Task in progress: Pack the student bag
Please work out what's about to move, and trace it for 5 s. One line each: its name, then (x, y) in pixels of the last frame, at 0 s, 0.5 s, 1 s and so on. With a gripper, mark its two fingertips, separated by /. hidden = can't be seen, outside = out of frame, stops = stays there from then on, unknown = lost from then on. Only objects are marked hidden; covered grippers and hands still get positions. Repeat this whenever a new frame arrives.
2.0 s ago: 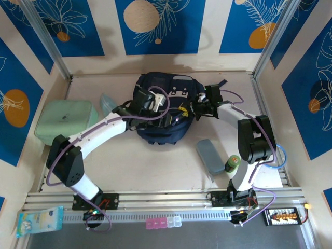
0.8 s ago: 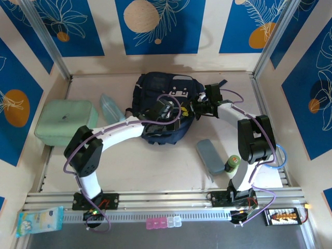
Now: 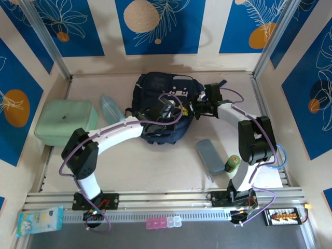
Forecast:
navy blue backpack: (165, 106) (170, 106) (174, 107) (179, 108) (180, 108) (182, 109) (182, 109) (183, 109) (177, 106) (172, 104) (172, 104)
robot's left gripper: (173, 123)/(173, 123) (162, 128)/(163, 128) (172, 121)/(172, 121) (182, 125)/(182, 125) (175, 127)/(175, 127) (165, 128)/(165, 128) (154, 121)/(154, 121) (153, 109)/(153, 109) (136, 105)/(145, 106) (105, 114)/(120, 109) (113, 111)/(122, 109)
robot's right gripper: (180, 108)/(180, 110) (186, 106)/(186, 108) (193, 105)/(195, 111) (186, 109)/(189, 117) (190, 111)/(190, 112) (193, 107)/(193, 108) (192, 103)/(192, 105) (192, 102)/(193, 103) (186, 101)/(187, 102) (180, 97)/(180, 98) (179, 100)/(180, 101)

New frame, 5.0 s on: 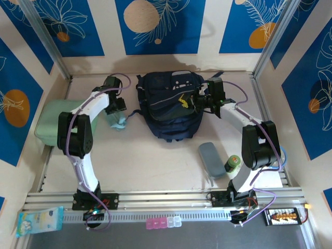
light teal fabric pouch: (113, 112) (117, 108) (139, 95) (171, 100) (178, 105) (185, 106) (210, 107) (216, 109) stops
robot's left gripper: (113, 111)/(121, 109) (117, 109)/(117, 109) (142, 96)/(142, 96) (172, 104)/(172, 104) (180, 110)/(180, 110) (172, 104)/(181, 114) (162, 100)/(174, 114) (165, 111)/(172, 122) (165, 110)/(170, 120) (167, 111)/(171, 121) (170, 115)/(171, 116)
robot's right gripper: (179, 100)/(180, 101) (179, 101)/(182, 106) (198, 97)/(205, 106) (184, 92)/(191, 102) (177, 94)/(185, 103) (186, 101)/(186, 101) (215, 100)/(216, 100) (222, 106)/(222, 106) stops

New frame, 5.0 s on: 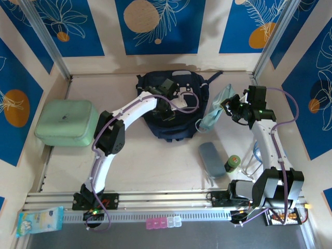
navy blue backpack: (173, 104) (172, 105) (170, 107) (169, 106) (168, 104) (165, 102) stops
light teal fabric pouch: (216, 109) (217, 111) (210, 106) (193, 106) (174, 101) hidden hidden hidden hidden hidden hidden
robot's left gripper: (170, 115)/(171, 117) (168, 103)/(168, 103) (165, 91)/(165, 91) (170, 84)/(170, 84) (172, 85)/(172, 85) (172, 83)/(172, 83) (172, 82)/(172, 82) (173, 86)/(173, 86) (155, 98)/(166, 97) (134, 114)/(142, 108) (141, 112)/(144, 108)
robot's right gripper: (223, 105)/(223, 105) (223, 107)/(223, 108) (211, 104)/(211, 104) (200, 98)/(201, 98) (182, 97)/(182, 97) (168, 91)/(168, 92) (167, 91)/(168, 96) (187, 92)/(190, 101) (212, 101)/(217, 112) (198, 103)/(207, 114) (191, 105)/(200, 114)

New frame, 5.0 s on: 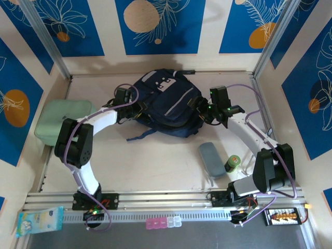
robot's left gripper: (141, 112)/(144, 108) (144, 109)/(144, 109) (147, 110)/(147, 109) stops
robot's right gripper: (191, 105)/(200, 114) (177, 117)/(186, 120) (156, 120)/(162, 119) (153, 122)/(159, 122) (154, 122)/(160, 121) (157, 121)/(159, 121) (172, 125)/(173, 125) (157, 122)/(163, 122) (155, 121)/(159, 121) (153, 122)/(159, 121) (157, 122)/(158, 122)

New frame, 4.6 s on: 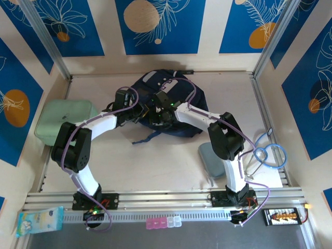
robot's left gripper: (148, 111)/(148, 111) (147, 111)/(147, 111) (147, 110)/(147, 110) (146, 110)/(146, 110) (145, 110)/(145, 110) (145, 110)/(145, 110) (146, 112)/(146, 112) (146, 113)/(146, 113) (147, 112)/(147, 112) (139, 107)/(139, 107) (132, 112)/(140, 105)
robot's right gripper: (154, 122)/(158, 122) (159, 122)/(159, 122) (162, 125)/(167, 125) (159, 125)/(166, 125) (159, 124)/(164, 125) (160, 123)/(162, 123) (169, 123)/(169, 123) (172, 124)/(173, 124) (177, 122)/(178, 122) (193, 130)/(193, 130) (179, 117)/(188, 119)

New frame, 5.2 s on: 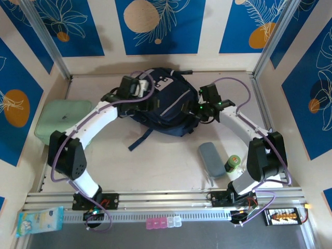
robot's left gripper: (141, 104)/(155, 104) (170, 109)/(178, 117) (173, 114)/(173, 114) (167, 98)/(167, 98) (170, 99)/(170, 99) (175, 99)/(175, 99) (178, 98)/(178, 98) (180, 96)/(180, 96) (180, 95)/(180, 95) (156, 98)/(166, 95) (155, 112)/(162, 120)
robot's right gripper: (185, 110)/(195, 114) (201, 109)/(208, 117) (195, 115)/(201, 122) (191, 111)/(197, 116) (193, 106)/(199, 110) (178, 121)/(184, 121) (167, 123)/(173, 122) (171, 116)/(176, 115) (177, 116)/(178, 116) (177, 119)/(177, 119) (175, 118)/(175, 118)

